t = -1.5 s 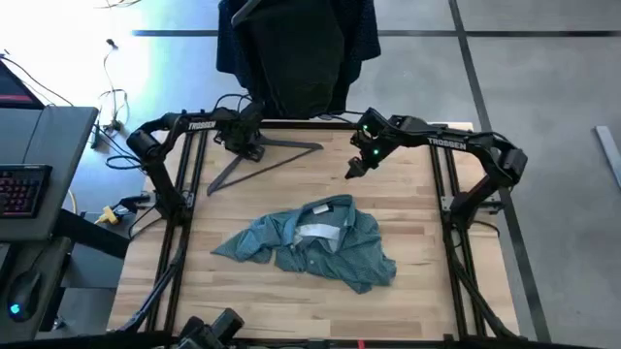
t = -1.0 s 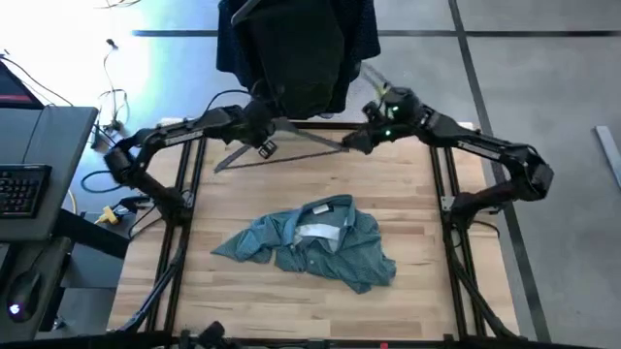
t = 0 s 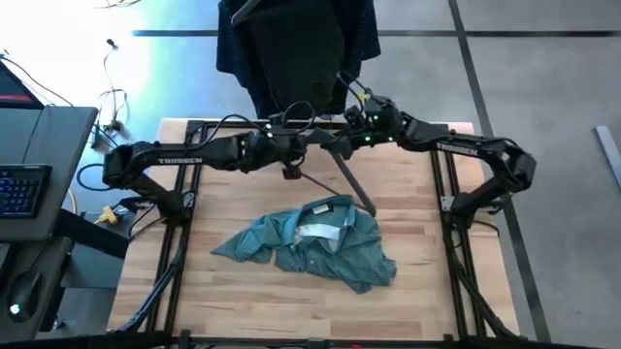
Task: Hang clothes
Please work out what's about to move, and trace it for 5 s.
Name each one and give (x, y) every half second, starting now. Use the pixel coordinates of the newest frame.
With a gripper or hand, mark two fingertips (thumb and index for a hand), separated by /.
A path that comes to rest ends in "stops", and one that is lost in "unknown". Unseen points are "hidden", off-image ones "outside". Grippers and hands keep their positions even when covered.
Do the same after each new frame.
dark grey clothes hanger: (316, 159) (339, 170) (362, 180) (381, 191) (384, 199) (376, 206) (370, 209) (364, 211) (353, 210) (337, 206) (322, 202)
left gripper: (310, 142)/(310, 136) (305, 168)/(308, 162) (300, 194)/(307, 188) (296, 218)/(306, 211) (298, 227)/(306, 222) (302, 222)/(306, 219) (303, 220)/(307, 217) (304, 218)/(308, 215) (302, 212)/(306, 209) (298, 204)/(302, 201) (295, 195)/(299, 192)
right gripper: (318, 137)/(322, 147) (339, 148)/(343, 156) (361, 159)/(363, 165) (377, 170)/(379, 175) (372, 181)/(374, 186) (363, 190)/(365, 194) (358, 192)/(360, 197) (353, 194)/(354, 199) (343, 194)/(344, 199) (329, 192)/(330, 197) (316, 190)/(316, 195)

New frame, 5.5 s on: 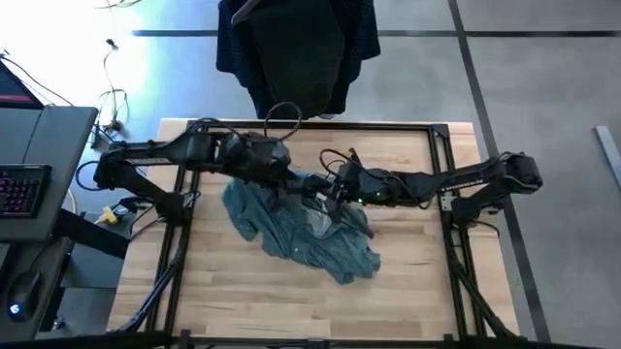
dark grey clothes hanger: (310, 197) (309, 198) (310, 196) (310, 199) (309, 205) (308, 210) (308, 213) (304, 203) (300, 189) (297, 184) (296, 184)
teal button-up shirt: (302, 227) (302, 227) (302, 226) (304, 230) (303, 232) (303, 233) (303, 234) (298, 225) (292, 214) (288, 208) (287, 207)
left gripper: (294, 188)/(298, 181) (268, 197)/(278, 187) (292, 199)/(302, 189) (290, 200)/(294, 197) (283, 204)/(287, 201) (279, 208)/(283, 205) (278, 210)/(282, 207) (272, 201)/(276, 198) (266, 190)/(269, 187) (262, 185)/(266, 182) (261, 184)/(265, 181)
right gripper: (307, 183)/(307, 188) (305, 185)/(305, 190) (312, 182)/(313, 190) (334, 180)/(339, 193) (353, 182)/(349, 197) (347, 191)/(345, 204) (332, 200)/(337, 212) (338, 194)/(343, 203) (350, 185)/(353, 190) (355, 182)/(357, 185) (354, 182)/(356, 186)

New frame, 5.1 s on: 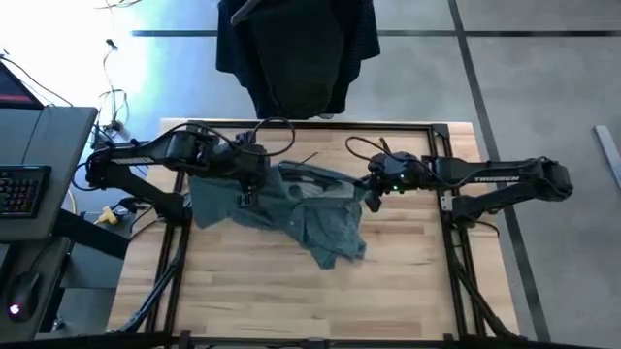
dark grey clothes hanger: (296, 184) (299, 161) (312, 135) (311, 122) (313, 110) (318, 88) (325, 56) (327, 50) (327, 47) (326, 43) (322, 24)
teal button-up shirt: (286, 207) (294, 194) (311, 179) (305, 168) (305, 160) (307, 147) (333, 106) (339, 98) (338, 99) (336, 98) (328, 86)
left gripper: (261, 184)/(265, 181) (270, 162)/(274, 159) (282, 141)/(285, 137) (272, 131)/(275, 127) (272, 119)/(275, 116) (268, 104)/(270, 98) (282, 75)/(282, 64) (292, 67)/(291, 54) (292, 60)/(291, 49) (290, 52)/(290, 45) (280, 33)/(280, 28)
right gripper: (354, 182)/(356, 186) (350, 162)/(352, 167) (335, 143)/(335, 152) (358, 117)/(349, 140) (344, 107)/(340, 125) (341, 86)/(342, 99) (366, 52)/(368, 64) (373, 54)/(375, 60) (374, 56)/(376, 62) (374, 58)/(376, 63) (381, 46)/(382, 55)
hand on the left: outside outside outside outside outside outside outside (215, 328)/(204, 309) (215, 322)/(204, 303) (214, 315)/(204, 294) (196, 291)/(185, 269)

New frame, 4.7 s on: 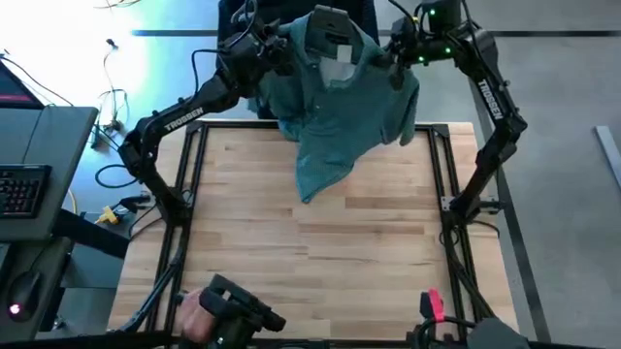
dark grey clothes hanger: (326, 42) (319, 13) hidden hidden hidden hidden hidden (318, 7) (321, 19) (323, 34) (317, 39)
teal button-up shirt: (336, 98) (322, 78) (307, 50) (292, 48) (276, 42) (297, 40) (308, 41) (311, 53) (312, 69) (317, 81) (313, 80)
left gripper: (289, 48)/(289, 44) (274, 22)/(274, 17) outside outside outside outside (272, 4)/(268, 2) (277, 16)/(275, 12) (279, 34)/(278, 30) (280, 52)/(279, 48) (275, 38)/(274, 35)
right gripper: (374, 58)/(376, 63) (386, 38)/(386, 50) (394, 47)/(394, 61) (397, 50)/(396, 65) (398, 52)/(397, 66) (396, 54)/(395, 69) (395, 57)/(392, 72) (394, 57)/(388, 72) (385, 47)/(380, 61) (362, 35)/(363, 49) (354, 40)/(356, 55)
hand on the left: (213, 312)/(204, 291) (184, 276)/(173, 255) (160, 223)/(146, 207) (136, 217)/(94, 215) (136, 217)/(85, 215) (169, 236)/(157, 218) (187, 261)/(176, 243) (203, 286)/(192, 268) (212, 302)/(202, 286) (212, 311)/(201, 299) (204, 298)/(193, 284)
hand on the right: outside (454, 328)/(475, 310) outside outside outside outside outside outside outside (425, 300)/(436, 283) (415, 302)/(425, 287)

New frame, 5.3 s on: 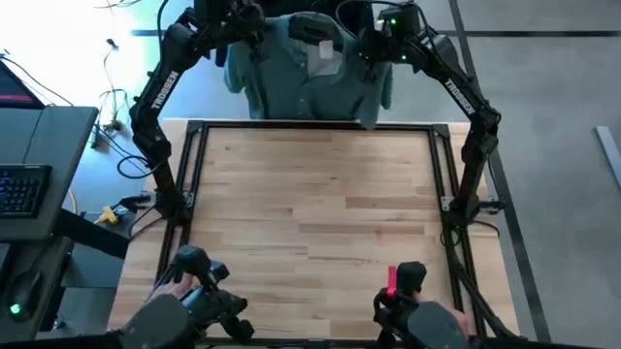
dark grey clothes hanger: (312, 42) (314, 36) (314, 34) (314, 32) (309, 20) (302, 4) hidden hidden (304, 11) (305, 7) (298, 3)
teal button-up shirt: (310, 80) (322, 77) (323, 76) (321, 75) (314, 68) (303, 53) (306, 47) (310, 51) (308, 59) (306, 56) (299, 52)
left gripper: (272, 28)/(271, 24) (279, 26)/(278, 22) (280, 26)/(279, 22) (280, 24)/(279, 20) (275, 16)/(273, 12) (266, 3)/(264, 0) outside outside (271, 8)/(269, 4) (268, 6)/(265, 3) (260, 3)/(257, 0)
right gripper: (351, 44)/(353, 58) (358, 47)/(358, 54) (356, 51)/(357, 55) (358, 51)/(359, 54) (366, 43)/(365, 50) (378, 46)/(371, 58) (374, 67)/(365, 78) (362, 50)/(356, 63) (349, 18)/(347, 31) (350, 8)/(348, 19) (347, 3)/(346, 11)
hand on the left: (199, 289)/(188, 273) (208, 296)/(198, 280) (207, 295)/(196, 277) (206, 295)/(195, 276) (195, 278)/(185, 260) (183, 238)/(174, 220) (196, 217)/(186, 199) (199, 230)/(190, 212) (192, 256)/(183, 238) (182, 254)/(172, 236) (173, 246)/(162, 229)
hand on the right: (412, 306)/(421, 294) outside outside outside outside outside outside outside (410, 295)/(425, 281) (408, 274)/(424, 259) (400, 263)/(415, 249)

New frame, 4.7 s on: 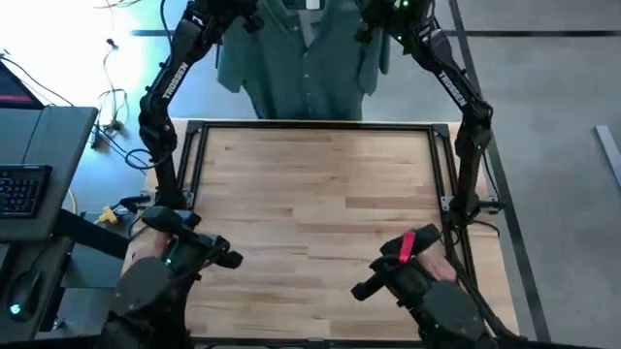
dark grey clothes hanger: (304, 3) (294, 4) (295, 5) (301, 3) (301, 3) (300, 3) (299, 2) (298, 2) (296, 3) (297, 18) (308, 56)
teal button-up shirt: (304, 52) (296, 52) (296, 53) (301, 51) (301, 51) (303, 52) (304, 52) (306, 52) (307, 52) (305, 66) (327, 85)
left gripper: (265, 3)/(262, 0) (257, 4)/(254, 0) (254, 5)/(247, 0) (237, 9)/(228, 0) (244, 42)/(238, 25) (255, 50)/(249, 34) (266, 58)/(261, 43) (273, 64)/(269, 49) (262, 59)/(260, 44) (258, 45)/(255, 29) (249, 55)/(246, 39)
right gripper: (353, 3)/(351, 13) (343, 3)/(343, 10) (349, 3)/(348, 14) (368, 12)/(366, 25) (396, 3)/(384, 18) (379, 4)/(369, 17) (362, 4)/(354, 16) (348, 5)/(342, 14) (344, 6)/(342, 11) (347, 12)/(345, 16) (362, 42)/(361, 46)
hand on the left: (178, 249)/(167, 232) (170, 244)/(158, 228) (158, 253)/(142, 238) (136, 276)/(120, 265) outside outside outside outside outside outside outside
hand on the right: (408, 267)/(424, 252) (395, 260)/(408, 246) (402, 254)/(415, 239) (427, 276)/(441, 264) (437, 284)/(446, 269) (416, 279)/(426, 264) (395, 273)/(406, 258) (379, 271)/(391, 256) (384, 283)/(393, 266) (403, 319)/(410, 302) outside

